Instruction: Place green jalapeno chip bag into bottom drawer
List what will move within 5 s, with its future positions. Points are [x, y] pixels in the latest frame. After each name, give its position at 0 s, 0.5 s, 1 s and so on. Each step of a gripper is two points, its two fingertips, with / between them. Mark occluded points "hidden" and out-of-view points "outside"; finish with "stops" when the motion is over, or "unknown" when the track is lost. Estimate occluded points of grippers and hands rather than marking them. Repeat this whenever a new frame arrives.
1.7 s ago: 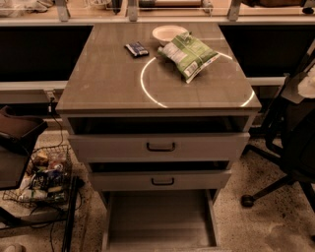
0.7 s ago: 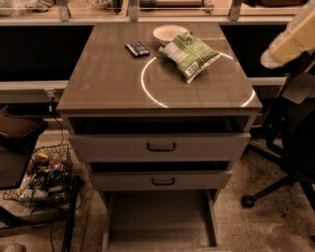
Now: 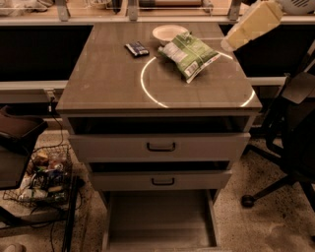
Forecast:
green jalapeno chip bag: [188, 55] [188, 55] [188, 55] [188, 55] [188, 55] [188, 55] [188, 55] [187, 55] [184, 53] [184, 52] [183, 50]
robot gripper: [225, 46]/[234, 32] [217, 46]/[227, 32] [209, 46]/[219, 32] [196, 46]/[206, 32] [182, 50]/[192, 35] [175, 57]/[185, 41] [176, 63]/[185, 47] [177, 67]/[186, 51] [179, 64]/[186, 54] [180, 63]/[186, 54] [181, 61]/[186, 54]

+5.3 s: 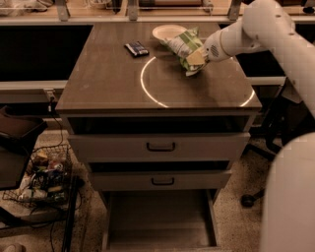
green jalapeno chip bag: [186, 50] [202, 45] [214, 43] [230, 70] [246, 96] [253, 122] [248, 123] [241, 151] [235, 194] [231, 208] [222, 212]
robot gripper: [186, 60]/[190, 53] [202, 57]/[206, 48] [217, 58]/[221, 48] [234, 86]/[238, 74] [252, 113]/[256, 100] [259, 138]/[262, 125] [254, 140]/[258, 127] [250, 170]/[253, 157] [245, 209]/[244, 195] [240, 220]/[238, 206] [232, 224]/[230, 210]

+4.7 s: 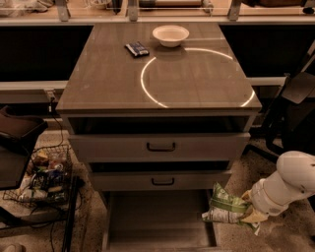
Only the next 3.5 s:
green jalapeno chip bag: [231, 208] [218, 214] [200, 223] [184, 226] [174, 223] [168, 219] stops
robot gripper: [240, 220]/[239, 206] [227, 226]/[225, 212] [209, 235]/[207, 221] [193, 237]/[192, 224] [182, 233]/[181, 220] [175, 228]/[175, 216] stops

